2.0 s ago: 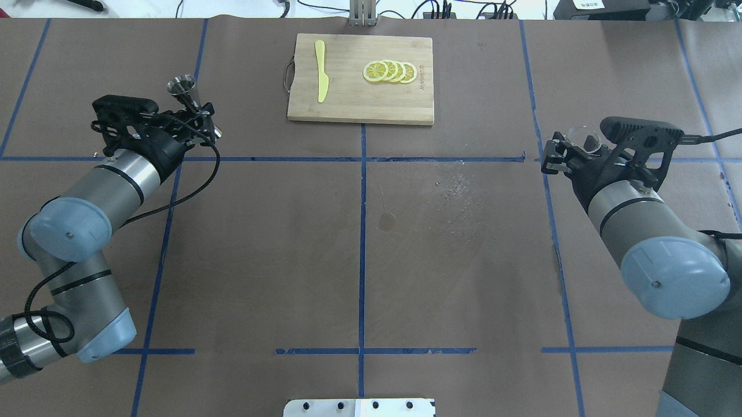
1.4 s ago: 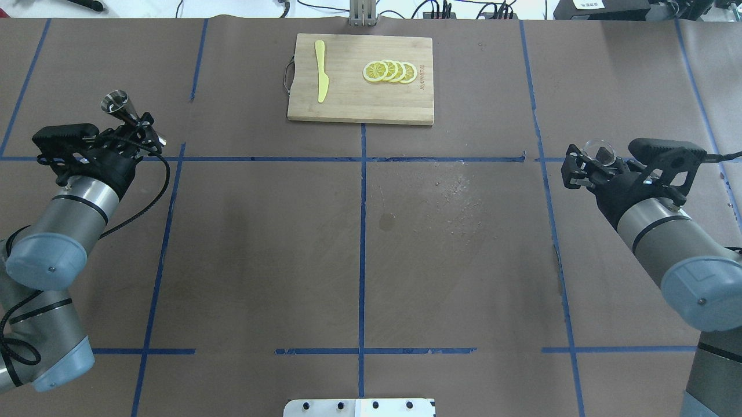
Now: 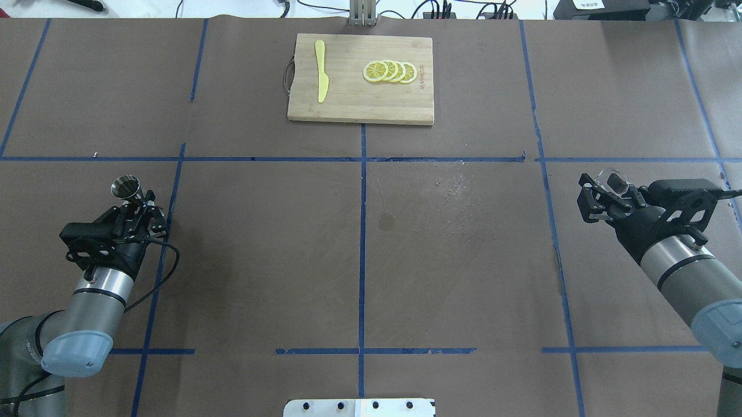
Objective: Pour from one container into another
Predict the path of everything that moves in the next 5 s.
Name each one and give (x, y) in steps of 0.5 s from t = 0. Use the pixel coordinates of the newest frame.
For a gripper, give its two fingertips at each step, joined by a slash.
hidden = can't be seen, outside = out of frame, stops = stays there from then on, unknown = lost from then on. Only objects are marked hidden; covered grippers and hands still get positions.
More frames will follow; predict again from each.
steel jigger: (138, 197) (137, 202) (136, 207) stops
small clear glass: (607, 185) (606, 187) (604, 188) (602, 190) (601, 192) (601, 194) (599, 199) (596, 209) (595, 223) (590, 230) (586, 237)
robot's left gripper: (142, 191)/(152, 192) (144, 196)/(154, 196) (142, 198)/(152, 198) (134, 199)/(159, 199) (125, 203)/(167, 203) (127, 208)/(171, 210) (105, 219)/(150, 224) (103, 236)/(148, 244) (110, 242)/(155, 253) (104, 231)/(150, 245) (96, 222)/(143, 237)
robot's right gripper: (583, 177)/(608, 177) (580, 181)/(606, 180) (579, 182)/(605, 181) (579, 183)/(604, 182) (579, 183)/(604, 182) (579, 185)/(604, 184) (578, 190)/(604, 188) (577, 199)/(602, 197) (577, 213)/(601, 211) (563, 227)/(586, 224) (558, 231)/(581, 229)

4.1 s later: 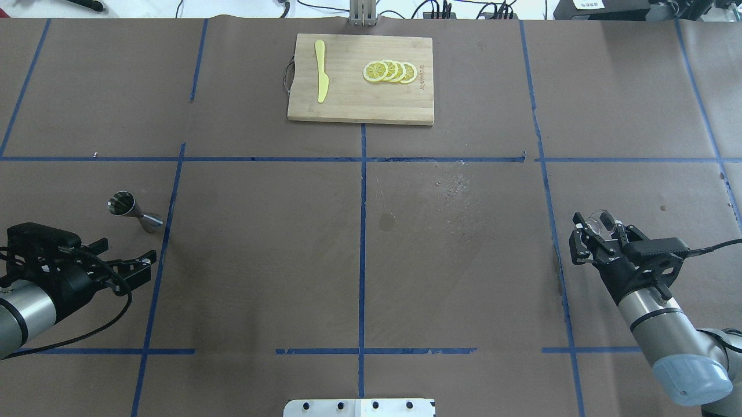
small clear glass: (595, 225) (590, 231) (585, 238) (580, 244) stops
robot's left gripper: (110, 241)/(155, 253) (102, 229)/(148, 243) (96, 222)/(143, 237) (93, 219)/(140, 234) (93, 217)/(140, 232) (89, 206)/(135, 222) (91, 205)/(137, 221) (89, 203)/(134, 220) (87, 194)/(131, 212) (88, 166)/(134, 187) (44, 122)/(92, 149)
robot's right gripper: (576, 215)/(600, 212) (561, 228)/(584, 226) (558, 231)/(581, 229) (552, 235)/(590, 231) (550, 237)/(593, 232) (551, 240)/(593, 234) (570, 247)/(613, 239) (577, 271)/(620, 260) (583, 284)/(628, 274) (612, 272)/(659, 267) (652, 255)/(698, 249)

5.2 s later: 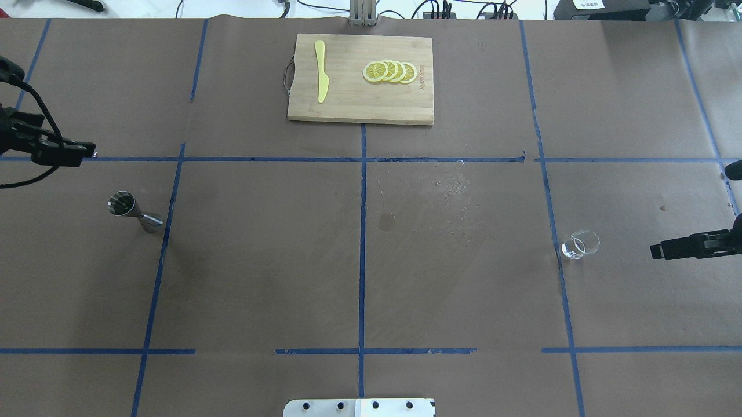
robot's left gripper: (29, 106)/(76, 136) outside/(21, 106) outside outside outside outside stops
robot's right gripper: (666, 247)/(713, 240) (718, 207)/outside outside outside outside outside outside outside stops

